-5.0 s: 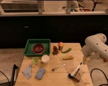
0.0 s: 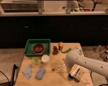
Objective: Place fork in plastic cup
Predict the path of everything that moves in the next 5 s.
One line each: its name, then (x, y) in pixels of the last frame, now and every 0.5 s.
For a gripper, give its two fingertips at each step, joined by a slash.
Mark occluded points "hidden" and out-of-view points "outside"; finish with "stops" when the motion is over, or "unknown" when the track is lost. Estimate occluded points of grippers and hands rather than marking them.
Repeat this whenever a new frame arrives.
robot's right gripper: (68, 72)/(63, 60) (67, 72)/(62, 60) (66, 72)/(61, 61) (66, 73)/(61, 61) (65, 73)/(61, 61) (65, 73)/(61, 62) (65, 74)/(61, 62) (65, 74)/(61, 62) (64, 74)/(61, 62) (64, 73)/(60, 62) (63, 72)/(58, 61)

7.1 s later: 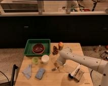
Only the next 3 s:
robot's right gripper: (59, 69)/(55, 62) (58, 67)/(57, 65) (58, 66)/(58, 65) (59, 66)/(58, 65) (59, 66)/(59, 65) (59, 66)/(59, 65) (60, 65)/(59, 65)

